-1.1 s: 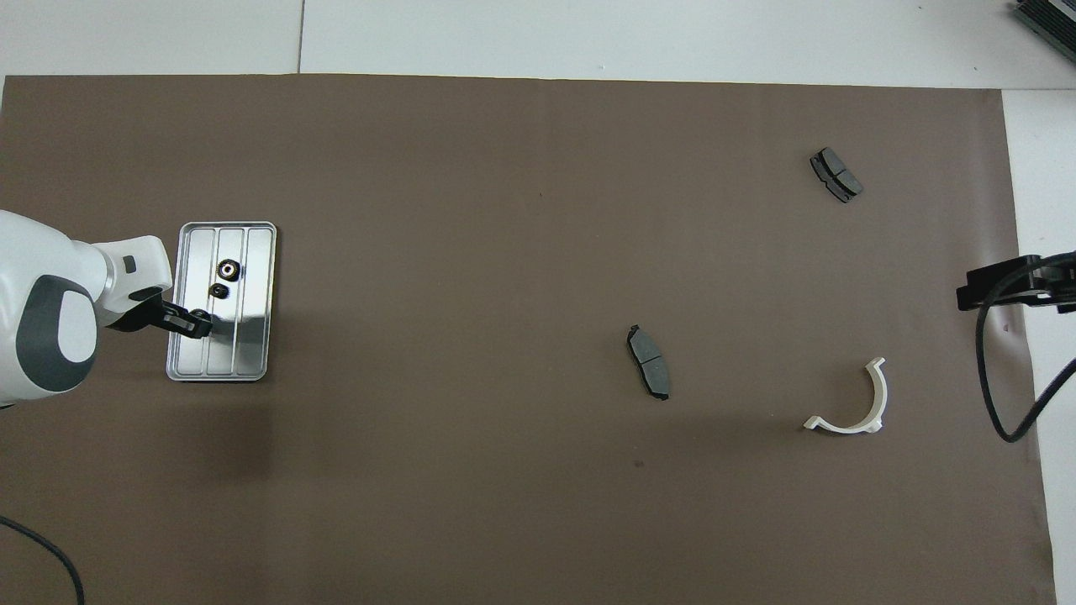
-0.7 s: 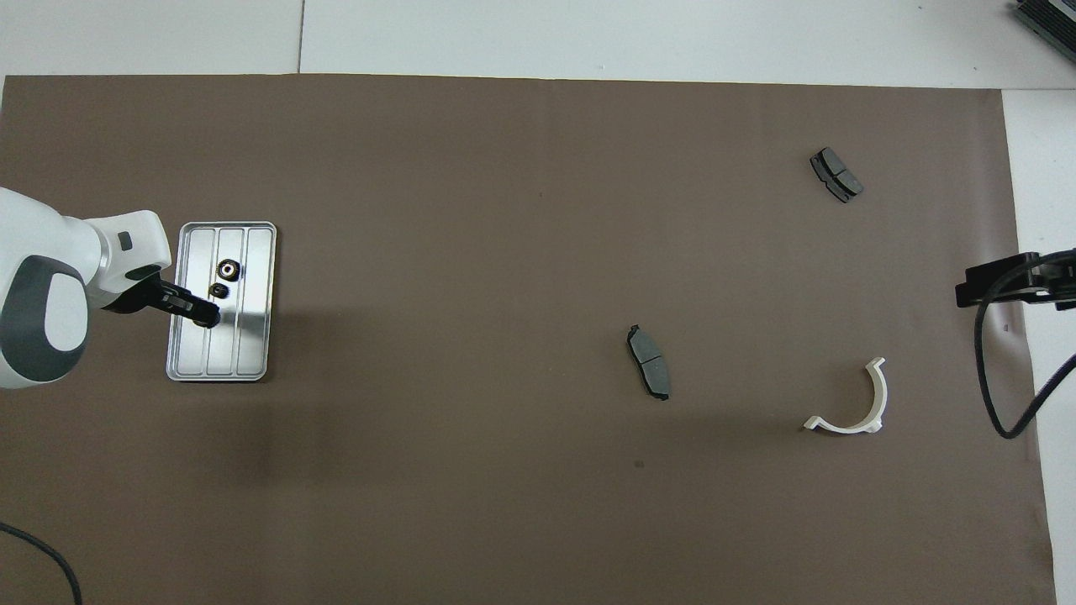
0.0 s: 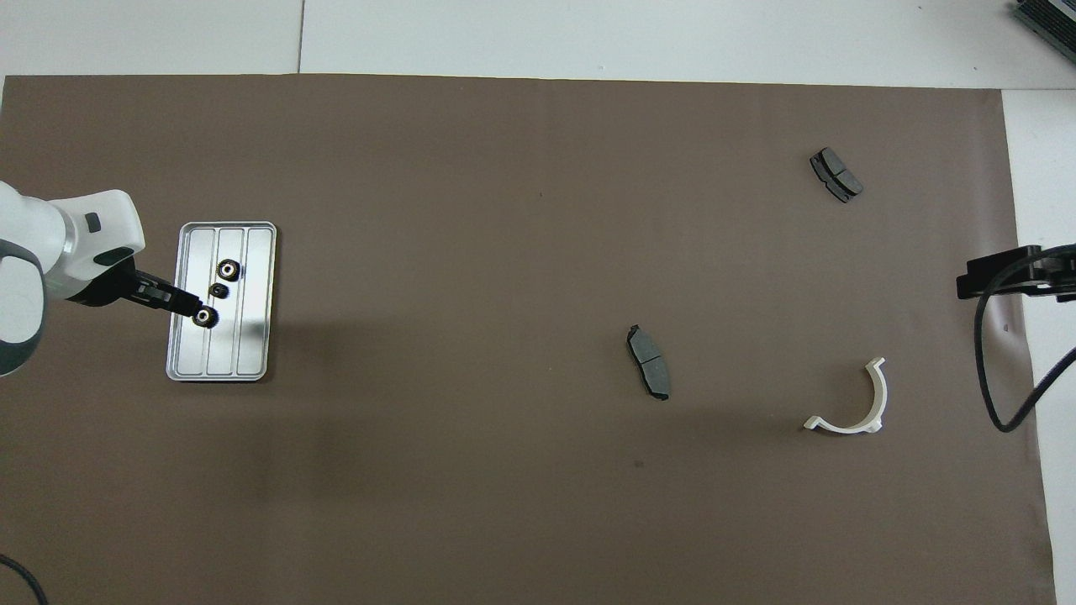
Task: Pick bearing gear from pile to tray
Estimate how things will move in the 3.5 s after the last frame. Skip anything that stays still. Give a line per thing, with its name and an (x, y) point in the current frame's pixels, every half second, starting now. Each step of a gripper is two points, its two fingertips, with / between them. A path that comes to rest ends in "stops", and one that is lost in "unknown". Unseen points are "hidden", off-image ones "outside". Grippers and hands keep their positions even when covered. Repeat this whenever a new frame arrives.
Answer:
robot's left gripper: (152, 292)/(92, 273) (138, 292)/(50, 261) (174, 261)/(88, 242) (161, 257)/(72, 245) (152, 243)/(57, 244) (146, 240)/(49, 241) stops

